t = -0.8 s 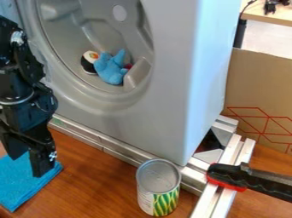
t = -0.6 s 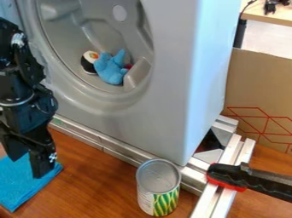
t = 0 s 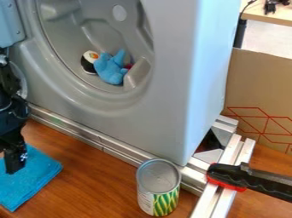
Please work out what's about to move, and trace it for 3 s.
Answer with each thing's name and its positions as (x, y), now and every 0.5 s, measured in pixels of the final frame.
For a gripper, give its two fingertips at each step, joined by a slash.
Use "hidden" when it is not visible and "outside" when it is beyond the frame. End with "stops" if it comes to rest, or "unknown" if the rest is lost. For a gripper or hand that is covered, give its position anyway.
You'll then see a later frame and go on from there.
blue cloth: (21, 177) (21, 177) (21, 177) (42, 194) (54, 201) (65, 207) (77, 214)
black robot gripper: (0, 158)/(10, 173) (0, 165)/(14, 180) (0, 172)/(19, 187) (23, 192)/(44, 208) (26, 195)/(49, 211) (28, 199)/(53, 215) (31, 203)/(58, 216)

